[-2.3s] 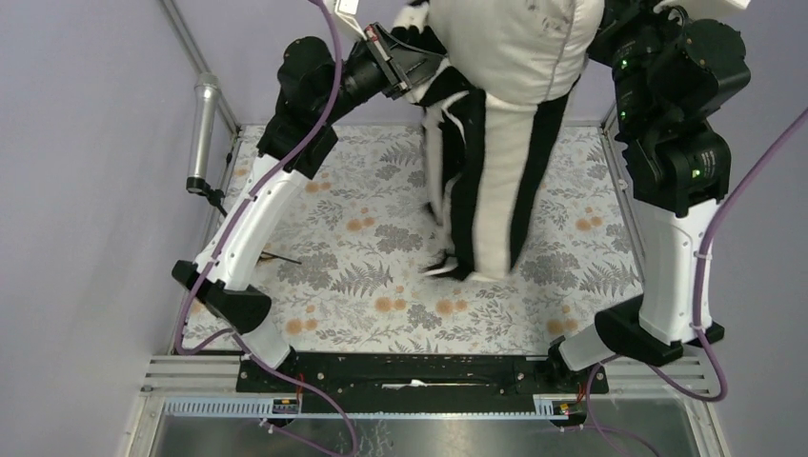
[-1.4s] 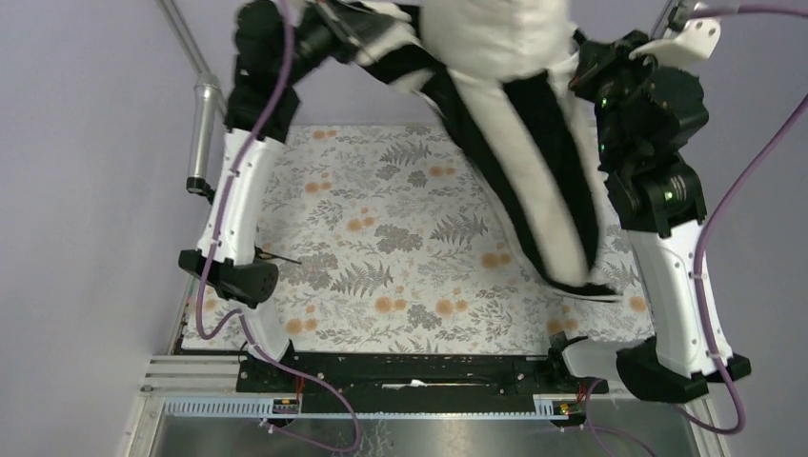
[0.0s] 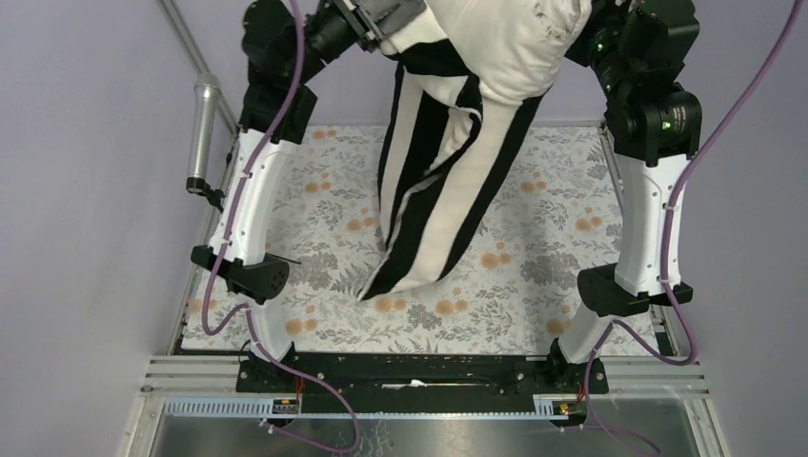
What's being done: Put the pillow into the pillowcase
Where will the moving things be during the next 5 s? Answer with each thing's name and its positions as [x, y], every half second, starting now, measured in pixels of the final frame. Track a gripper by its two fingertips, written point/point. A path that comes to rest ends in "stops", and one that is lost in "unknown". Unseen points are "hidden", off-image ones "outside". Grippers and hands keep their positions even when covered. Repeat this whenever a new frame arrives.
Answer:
white pillow: [490, 63] [477, 77] [462, 88] [460, 88] [455, 88] [451, 88] [451, 88] [452, 88] [449, 88] [436, 88] [434, 88]
black-and-white striped pillowcase: [452, 158] [452, 165] [450, 170] [447, 170] [446, 170] [444, 170] [444, 170] [443, 170] [430, 168] [409, 168] [406, 169]
robot's left gripper: outside [401, 6]/[401, 6] [391, 27]/[391, 27] [387, 27]/[387, 27] [388, 30]/[388, 30] [379, 29]/[379, 29] [382, 33]/[382, 32] [372, 31]/[372, 30] [369, 16]/[369, 16] [363, 11]/[363, 11] [362, 11]/[362, 10]
robot's right gripper: [563, 13]/[563, 13] [557, 26]/[557, 26] [522, 71]/[536, 76] [479, 107]/[497, 93] [423, 94]/[445, 81] [426, 98]/[451, 81] [411, 86]/[435, 69] [413, 117]/[436, 99] [423, 134]/[442, 117] [424, 136]/[435, 127] [429, 126]/[439, 119]

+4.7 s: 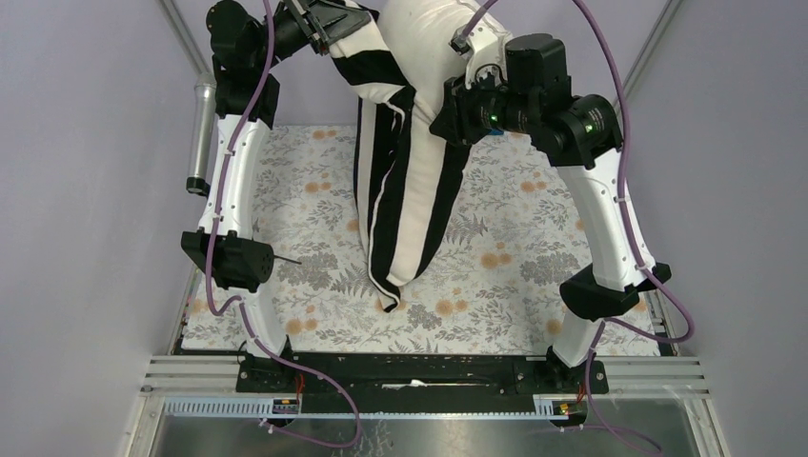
white pillow: [436, 88] [432, 88] [467, 101] [440, 120] [416, 136] [410, 131] [405, 127] [401, 131] [376, 137] [374, 147] [380, 154]
black-and-white striped pillowcase: [408, 168] [404, 169] [441, 195] [416, 189] [394, 183] [393, 185] [392, 186] [390, 190] [387, 199] [388, 210] [389, 217]
robot's left gripper: [363, 11]/[363, 10] [363, 11]/[363, 11] [417, 28]/[417, 27] [447, 23]/[447, 23] [392, 60]/[391, 60] [357, 63]/[357, 62] [352, 68]/[352, 68] [354, 64]/[354, 63] [382, 51]/[381, 51] [388, 64]/[388, 63] [384, 72]/[384, 72]
robot's right gripper: [430, 129]/[439, 123] [433, 115]/[433, 115] [461, 66]/[461, 66] [430, 32]/[430, 32] [328, 128]/[329, 128] [314, 136]/[354, 103] [506, 39]/[552, 45] [469, 54]/[486, 66] [437, 80]/[437, 80] [425, 117]/[438, 117] [459, 126]/[482, 125]

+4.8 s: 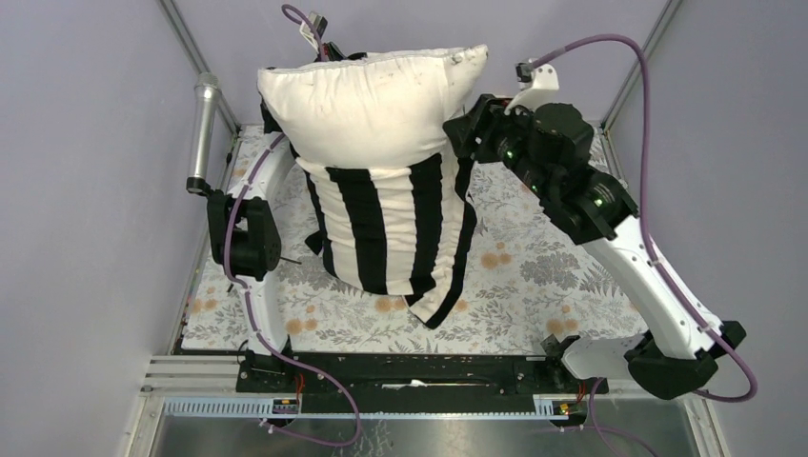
white pillow: [379, 154] [381, 153] [384, 152] [391, 143] [405, 136] [445, 136] [453, 136] [453, 129] [454, 117] [488, 100] [492, 107]
black-and-white striped pillowcase: [389, 217] [390, 216] [391, 215] [407, 201] [422, 190] [438, 196] [441, 197] [431, 186] [415, 165] [485, 164] [483, 166]
robot's left gripper: [386, 74]/[386, 74] [383, 71]/[383, 71] [381, 64]/[381, 64] [380, 62]/[380, 61] [361, 54]/[369, 50] [344, 56]/[361, 51] [347, 99]/[364, 94] [373, 95]/[388, 90] [350, 43]/[351, 42] [367, 54]/[367, 54] [375, 65]/[376, 65]
robot's right gripper: [445, 124]/[470, 123] [453, 140]/[482, 139] [475, 128]/[475, 128] [500, 100]/[500, 100] [513, 86]/[513, 86] [553, 107]/[553, 107] [550, 107]/[550, 107] [548, 106]/[548, 106] [546, 92]/[546, 92] [582, 29]/[582, 29] [581, 19]/[581, 19]

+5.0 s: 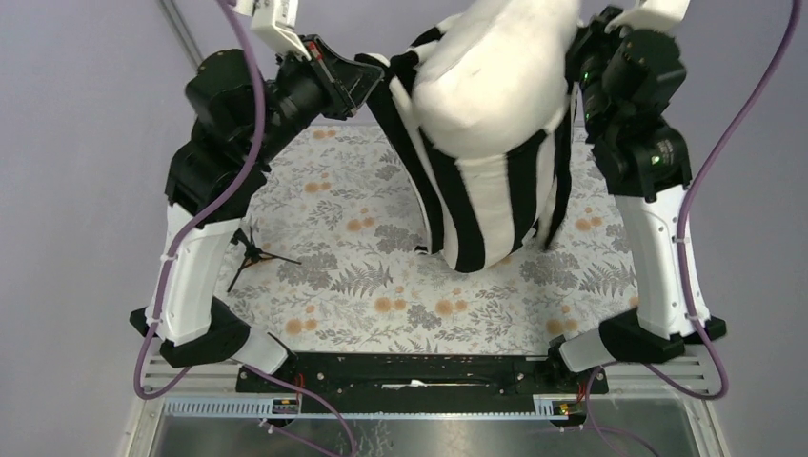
white pillow: [492, 107] [484, 101] [471, 99] [440, 116] [439, 159] [439, 202] [450, 232] [474, 246] [477, 245] [493, 232] [493, 232]
black-and-white striped pillowcase: [482, 167] [486, 164] [475, 164] [457, 179] [467, 195] [477, 212] [491, 224] [511, 230] [517, 229] [531, 221] [532, 223]
robot's left gripper: [373, 62]/[374, 62] [381, 51]/[382, 51] [386, 61]/[388, 60] [353, 86]/[354, 86] [373, 83]/[374, 83] [406, 192]/[407, 192] [392, 231]/[410, 235] [385, 249]/[410, 247] [412, 243]/[414, 242] [418, 234]/[419, 233] [419, 231]/[420, 231]
robot's right gripper: [578, 28]/[578, 28] outside outside [529, 74]/[552, 78] [499, 58]/[531, 57] [438, 134]/[476, 135] [464, 189]/[500, 194] [500, 181]/[533, 194] [452, 214]/[492, 212] [449, 231]/[476, 224] [429, 228]/[429, 228]

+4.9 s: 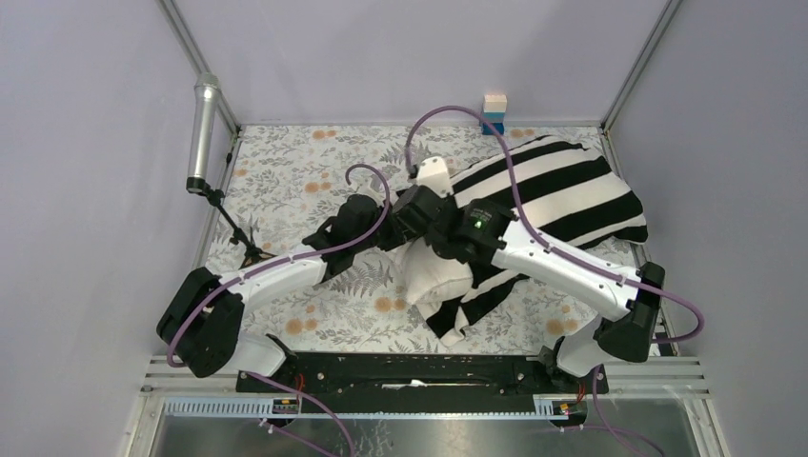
white pillow: [495, 231] [484, 234] [485, 220] [490, 211] [488, 218] [490, 222] [490, 225] [490, 225] [487, 225] [478, 209] [472, 205]
black-and-white striped pillowcase: [533, 221] [530, 233] [526, 223] [524, 210] [530, 211] [530, 211] [530, 212] [530, 212] [525, 211] [502, 192] [503, 189]
robot's left gripper: [419, 232]/[420, 232] [409, 210]/[415, 207] [384, 227]/[413, 223] [425, 242]/[427, 241] [416, 271]/[431, 266] [386, 212]/[411, 201] [412, 216]/[413, 215] [413, 214]/[414, 214] [417, 208]/[419, 207] [417, 194]/[420, 193] [385, 217]/[405, 207]
robot's right gripper: [437, 222]/[437, 222] [440, 218]/[440, 218] [428, 193]/[428, 193] [403, 203]/[403, 203] [440, 251]/[440, 251] [442, 257]/[442, 257] [416, 220]/[447, 213] [420, 194]/[445, 185] [408, 167]/[408, 167] [396, 162]/[396, 162] [393, 164]/[419, 162]

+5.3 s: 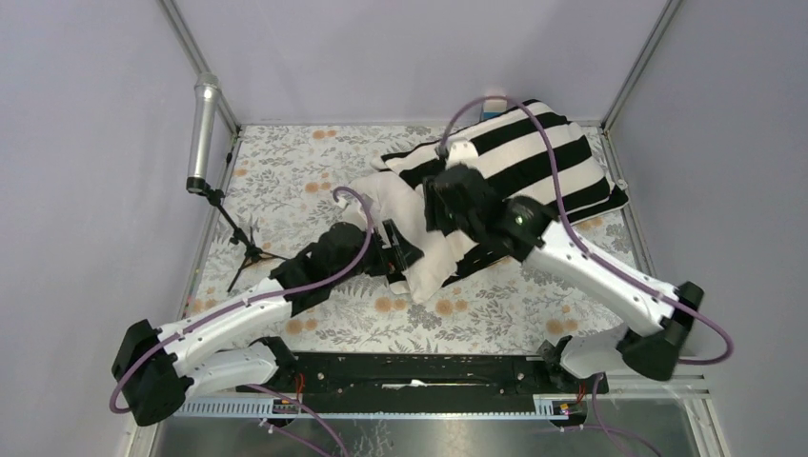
white pillow: [467, 199] [467, 197] [467, 194] [475, 192] [479, 203] [481, 208] [485, 210] [485, 210] [485, 210] [485, 210] [471, 198]
black-and-white striped pillowcase: [505, 182] [505, 181] [505, 181] [507, 184] [522, 191] [528, 194] [530, 196] [530, 196] [528, 197] [525, 197] [490, 178]
robot's left gripper: [396, 256]/[421, 251] [423, 266]/[425, 265] [425, 257]/[426, 256] [441, 219]/[442, 219] [447, 249]/[448, 249] [425, 271]/[435, 266] [369, 244]/[382, 233] [368, 231]/[386, 213] [390, 197]/[399, 187] [396, 198]/[396, 197] [399, 180]/[399, 180]
robot's right gripper: [427, 210]/[449, 206] [453, 265]/[482, 261] [462, 251]/[465, 251] [442, 246]/[442, 246] [440, 261]/[440, 261] [407, 173]/[442, 165] [398, 178]/[433, 163] [396, 171]/[432, 154] [405, 166]/[437, 151] [419, 177]/[435, 169] [379, 176]/[379, 176]

